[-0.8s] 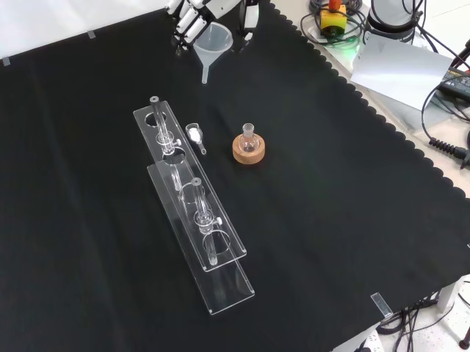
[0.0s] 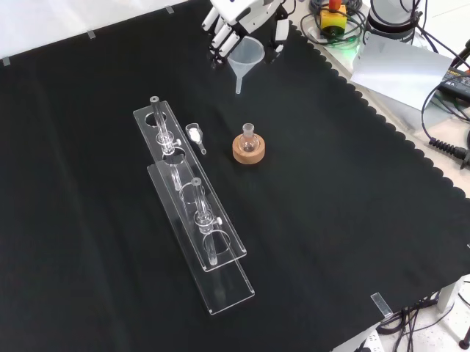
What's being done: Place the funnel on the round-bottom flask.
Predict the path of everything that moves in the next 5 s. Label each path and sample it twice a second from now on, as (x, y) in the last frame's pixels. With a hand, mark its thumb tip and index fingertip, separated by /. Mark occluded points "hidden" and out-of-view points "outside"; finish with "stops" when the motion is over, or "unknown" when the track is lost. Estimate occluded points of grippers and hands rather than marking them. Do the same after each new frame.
translucent plastic funnel: (245, 59) (252, 70) (259, 81) (262, 88) (258, 91) (255, 95) (252, 99) (252, 102) (251, 104) (250, 106) (250, 108)
white five-fingered robot hand: (269, 60)/(217, 65) (276, 71)/(226, 78) (283, 81)/(234, 90) (286, 88)/(237, 99) (282, 92)/(233, 101) (278, 95)/(230, 105) (276, 98)/(228, 108) (275, 101)/(227, 111) (274, 103)/(226, 114) (273, 105)/(225, 117) (272, 107)/(225, 119)

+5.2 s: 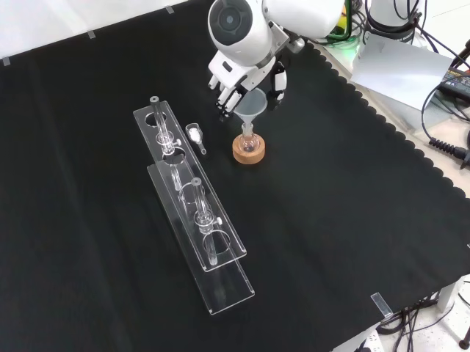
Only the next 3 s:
white five-fingered robot hand: (272, 107)/(225, 119) (272, 109)/(225, 121) (272, 110)/(225, 122) (276, 109)/(224, 122) (278, 107)/(223, 120) (278, 99)/(221, 107) (277, 91)/(219, 95)

